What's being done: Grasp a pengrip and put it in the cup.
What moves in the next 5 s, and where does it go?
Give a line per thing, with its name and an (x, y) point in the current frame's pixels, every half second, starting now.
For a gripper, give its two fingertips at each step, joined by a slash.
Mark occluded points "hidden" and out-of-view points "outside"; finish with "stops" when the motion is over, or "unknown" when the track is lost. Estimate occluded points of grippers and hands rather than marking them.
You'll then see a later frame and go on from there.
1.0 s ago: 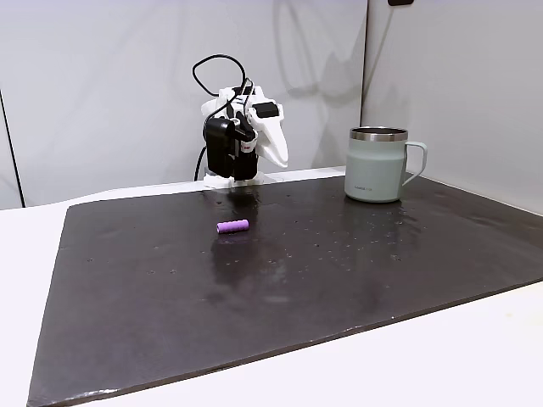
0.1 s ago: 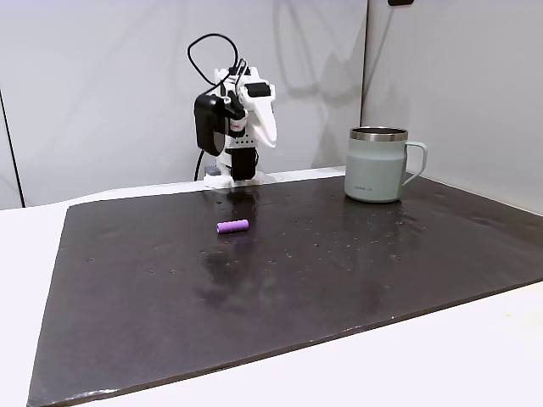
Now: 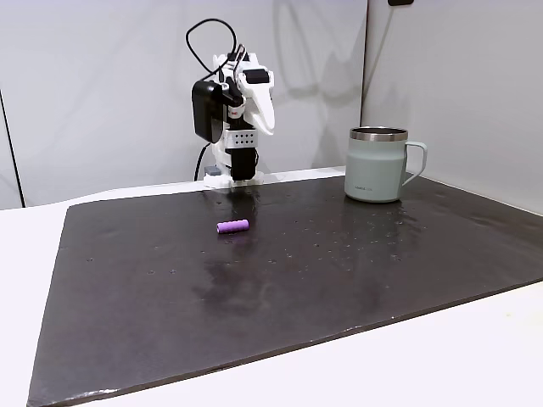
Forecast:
purple pen grip: (232, 226) (232, 226) (232, 226) (232, 226) (232, 216) (232, 189) (231, 162) (266, 129) (312, 101) (361, 99) (384, 118)
white robot gripper: (272, 129)/(271, 135) (257, 111)/(253, 127) (233, 137)/(230, 142) (232, 185)/(225, 182) (230, 206)/(221, 198) (228, 186)/(221, 179) (225, 165)/(221, 160) (262, 132)/(258, 128) (310, 103)/(305, 100) (363, 100)/(356, 101) (396, 100)/(377, 102)

